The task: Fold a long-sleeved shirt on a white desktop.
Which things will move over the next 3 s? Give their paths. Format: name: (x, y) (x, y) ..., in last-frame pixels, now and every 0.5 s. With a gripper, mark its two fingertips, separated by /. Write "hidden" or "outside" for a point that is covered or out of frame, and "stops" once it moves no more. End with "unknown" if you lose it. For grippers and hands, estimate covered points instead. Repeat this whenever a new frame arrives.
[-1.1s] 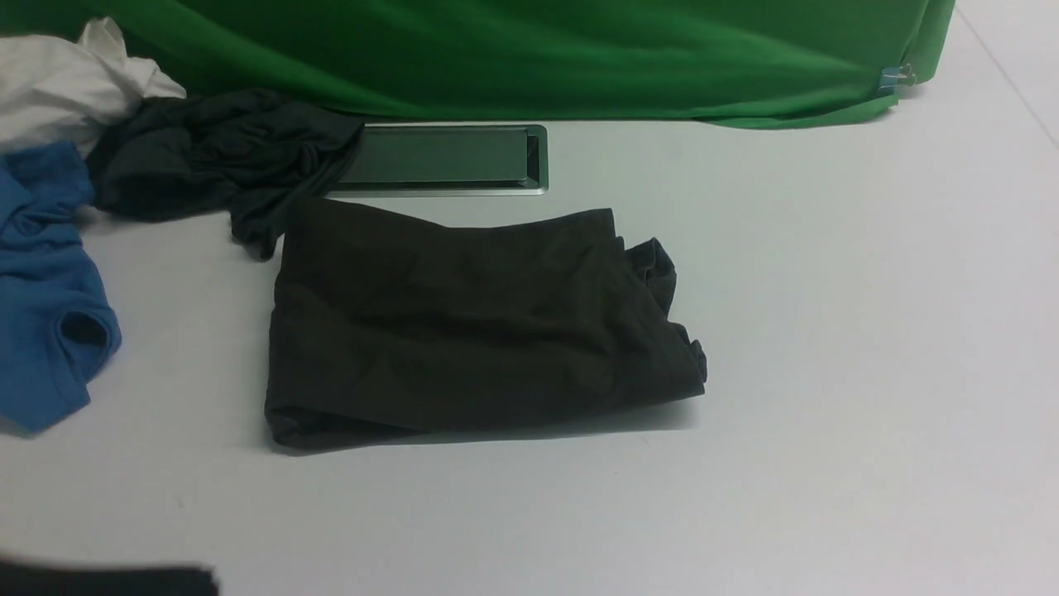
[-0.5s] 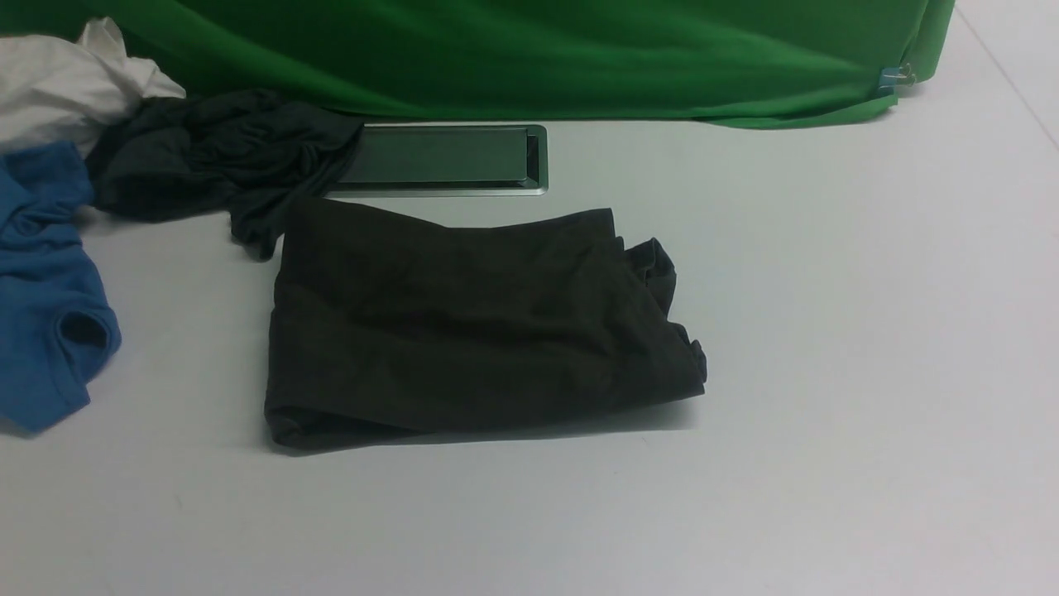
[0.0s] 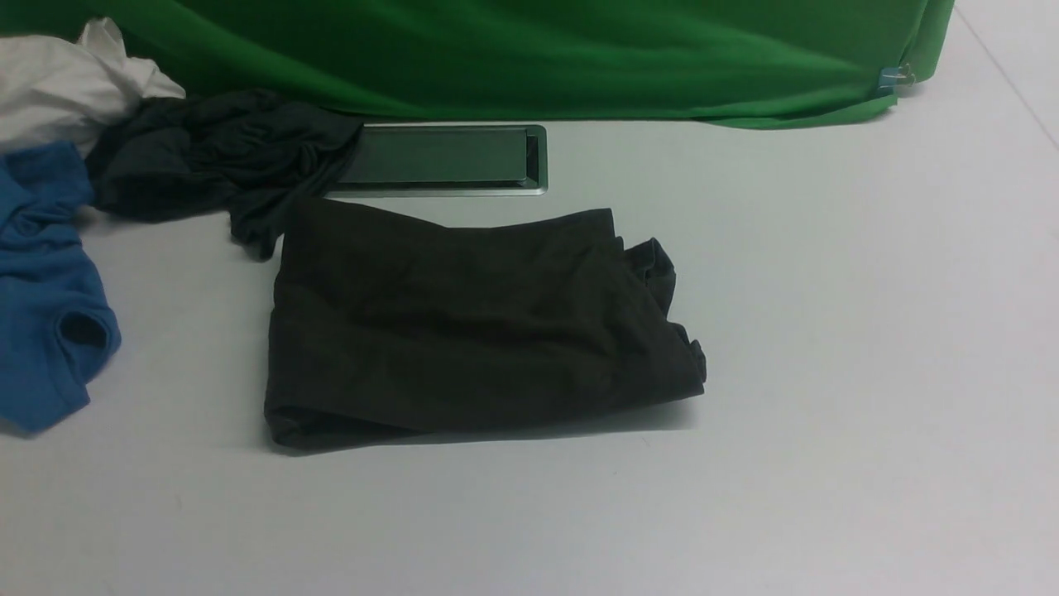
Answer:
robot's left gripper: outside (58, 509)/(62, 509) stops

